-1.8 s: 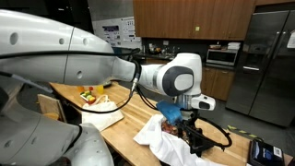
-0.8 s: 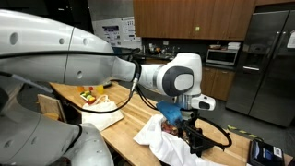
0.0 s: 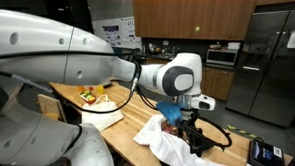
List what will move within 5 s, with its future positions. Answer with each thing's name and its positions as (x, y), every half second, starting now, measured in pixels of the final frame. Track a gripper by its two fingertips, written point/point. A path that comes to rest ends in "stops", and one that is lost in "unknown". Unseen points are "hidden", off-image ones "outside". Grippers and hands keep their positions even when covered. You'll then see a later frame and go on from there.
gripper: (193, 153)/(181, 138) (193, 153)/(181, 138) (193, 153)/(181, 138) (193, 153)/(181, 138) (193, 153)/(181, 138) (194, 153)/(181, 139) (192, 154)/(174, 143) (184, 153)/(165, 144) (178, 150)/(158, 144) (172, 143)/(153, 142) (176, 135)/(159, 138)

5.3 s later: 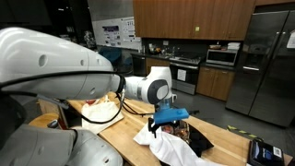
white cloth: (170, 147) (170, 147) (170, 147) (170, 147) (170, 147) (170, 147) (169, 146) (166, 142) (158, 137) (151, 136) (139, 130)
gripper: (175, 135)/(158, 138) (163, 131)/(148, 132) (169, 133)/(154, 135) (163, 137)/(148, 138) (163, 134)/(149, 135) (161, 128)/(151, 130) (154, 130)/(151, 130) (140, 119)/(140, 119) (122, 94)/(121, 94) (106, 83)/(106, 83) (106, 82)/(106, 82)

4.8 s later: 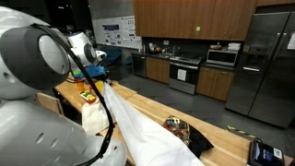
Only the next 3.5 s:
white cloth: (147, 135) (128, 123) (109, 111) (109, 114) stops
gripper: (107, 83)/(107, 83) (98, 71)/(98, 71) (92, 52)/(92, 52) (99, 52)/(99, 52) (107, 63)/(107, 63) (107, 63)/(106, 63) (104, 71)/(104, 71) (104, 74)/(104, 74)

